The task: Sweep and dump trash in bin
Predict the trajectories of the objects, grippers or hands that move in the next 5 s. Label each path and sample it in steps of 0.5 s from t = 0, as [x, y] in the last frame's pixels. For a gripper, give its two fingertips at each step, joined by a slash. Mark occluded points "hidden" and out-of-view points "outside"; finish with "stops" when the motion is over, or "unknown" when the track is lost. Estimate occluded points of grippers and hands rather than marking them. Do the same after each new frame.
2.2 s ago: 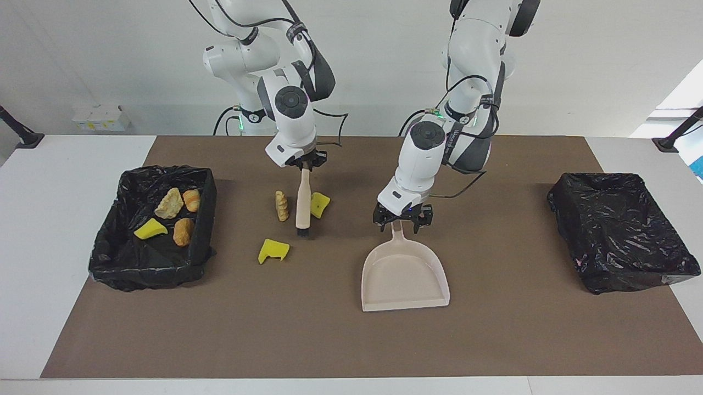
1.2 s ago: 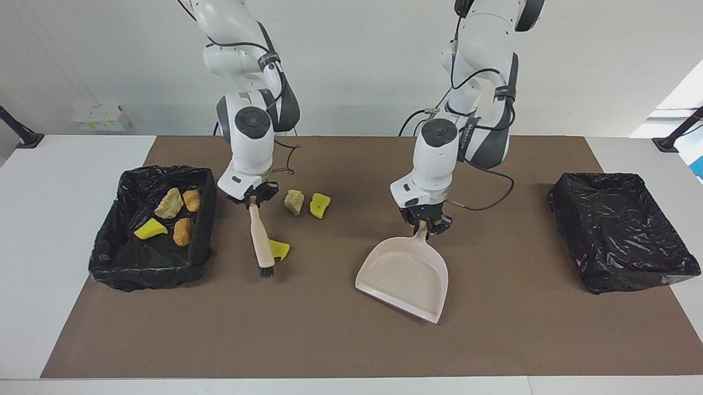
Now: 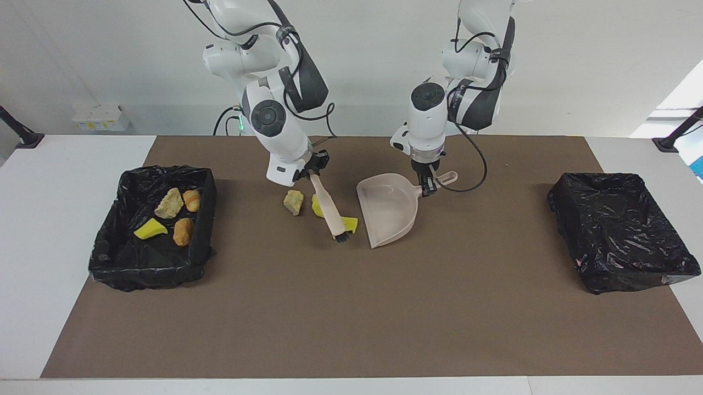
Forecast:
beige hand brush: [328, 207] [285, 205] [283, 201] [312, 208] [333, 208] [344, 202] [357, 186] [381, 174] stops
beige dustpan: [392, 206] [390, 206] [387, 205] [386, 203] [391, 207] [400, 213] [447, 219] [563, 208] [641, 197] [666, 205] [677, 205]
tan bread piece: [293, 202] [293, 202] [297, 202] [326, 205] [362, 208] [395, 211] [443, 218] [559, 206] [633, 197] [640, 211] [617, 222]
yellow sponge chunk: [321, 205] [321, 205] [321, 205] [343, 204] [376, 203] [408, 203] [454, 209] [566, 193] [643, 183] [661, 192] [657, 198]
notched yellow sponge piece: [344, 226] [344, 226] [344, 226] [345, 226] [370, 227] [405, 229] [457, 237] [582, 224] [662, 214] [676, 225] [666, 230]
robot's left gripper: [422, 188]/[425, 196] [420, 190]/[422, 198] [415, 191]/[418, 199] [417, 190]/[419, 198] [418, 191]/[420, 199] [429, 198]/[432, 206] [480, 204]/[485, 212] [610, 178]/[620, 185] [688, 169]/[699, 177] outside outside
robot's right gripper: [309, 178]/[317, 174] [275, 170]/[284, 169] [273, 166]/[281, 167] [307, 178]/[315, 178] [356, 179]/[364, 178] [333, 171]/[341, 170] [350, 154]/[357, 153] [376, 148]/[383, 148] [370, 150]/[389, 148] [334, 155]/[364, 149] [267, 169]/[302, 161]

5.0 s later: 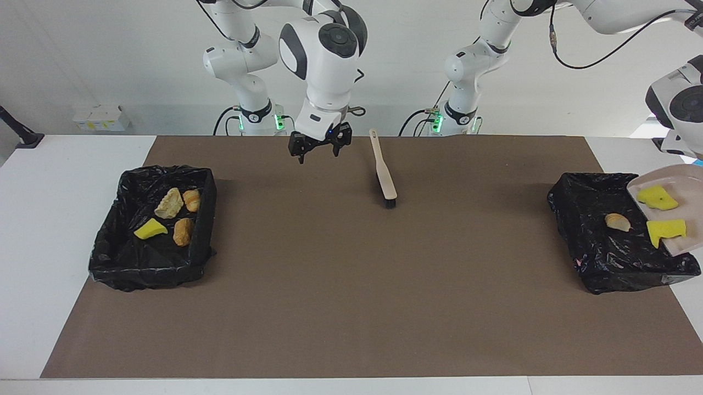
beige dustpan: [677, 205] [683, 183] [615, 211] [529, 252] [465, 274] [426, 282] [407, 287] stops
yellow sponge chunk: [657, 198] [652, 208] hidden [650, 212] stops
robot's left gripper: outside outside [662, 172]/[672, 181] [540, 212]/[552, 218] [453, 233]/[465, 234] [410, 239]/[421, 239] [391, 248]/[404, 247] [400, 242]/[433, 239] [499, 193]/[536, 191] [536, 143]/[576, 143] [550, 129]/[588, 130]
robot's right gripper: [267, 169]/[302, 161] [186, 171]/[227, 167] [147, 167]/[188, 168] [161, 155]/[199, 156] stops

